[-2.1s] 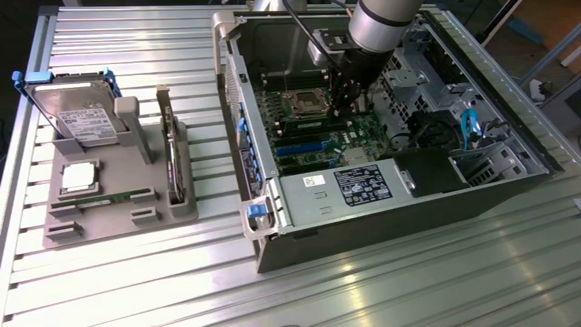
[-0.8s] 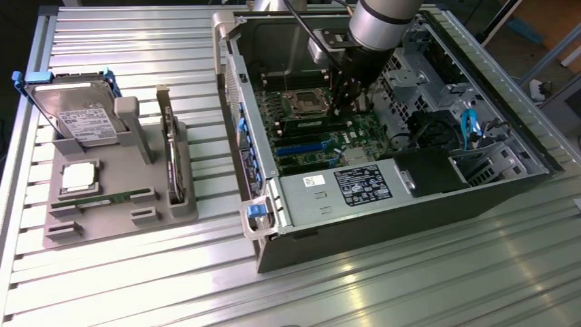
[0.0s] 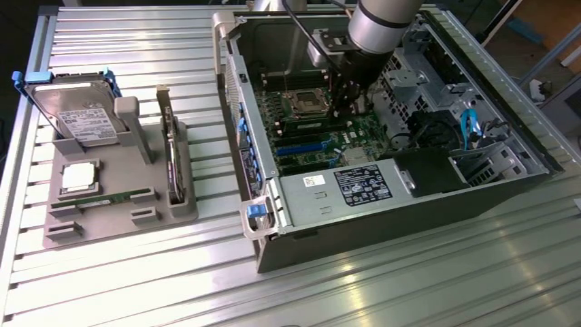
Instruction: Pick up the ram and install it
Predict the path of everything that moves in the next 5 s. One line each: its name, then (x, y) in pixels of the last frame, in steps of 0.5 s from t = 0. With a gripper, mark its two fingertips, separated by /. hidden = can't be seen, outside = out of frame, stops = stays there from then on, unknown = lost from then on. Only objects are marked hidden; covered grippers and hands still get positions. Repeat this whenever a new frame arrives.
gripper: (334, 113)/(334, 114) (333, 115)/(334, 116) (333, 115)/(333, 116) (333, 115)/(333, 116) (332, 113)/(334, 118) (332, 112)/(335, 119) (332, 111)/(335, 118) (334, 108)/(336, 115) (336, 102)/(339, 109) (338, 97)/(341, 104) (340, 92)/(343, 99)

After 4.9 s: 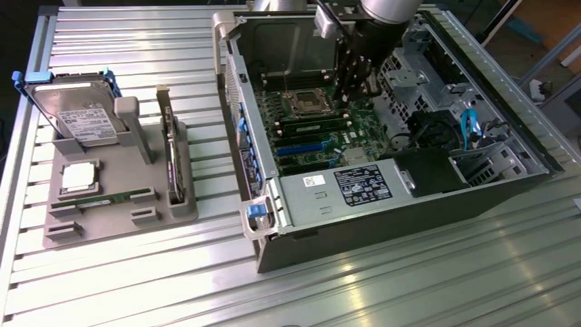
gripper: (340, 93)/(343, 100) (342, 87)/(345, 94) (346, 79)/(349, 86) (347, 74)/(351, 82) (348, 72)/(352, 79) (348, 72)/(352, 79) (348, 72)/(352, 79) (350, 75)/(350, 75) (350, 75)/(350, 75) (351, 75)/(351, 75) (358, 74)/(358, 75)

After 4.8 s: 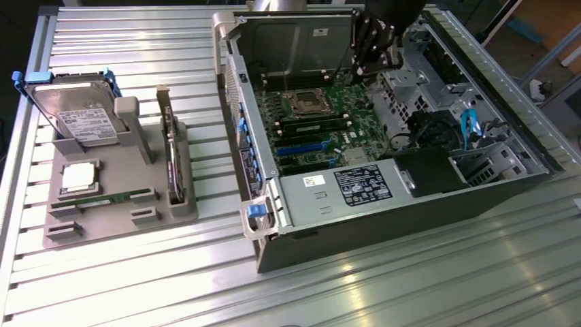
gripper: (355, 75)/(355, 75) (362, 74)/(362, 74) (366, 74)/(366, 74) (366, 74)/(366, 74) (364, 77)/(365, 78) (362, 82)/(363, 82) (360, 88)/(360, 88) (357, 93)/(357, 93) (354, 99)/(354, 99) (352, 104)/(352, 105) (350, 108)/(350, 109)

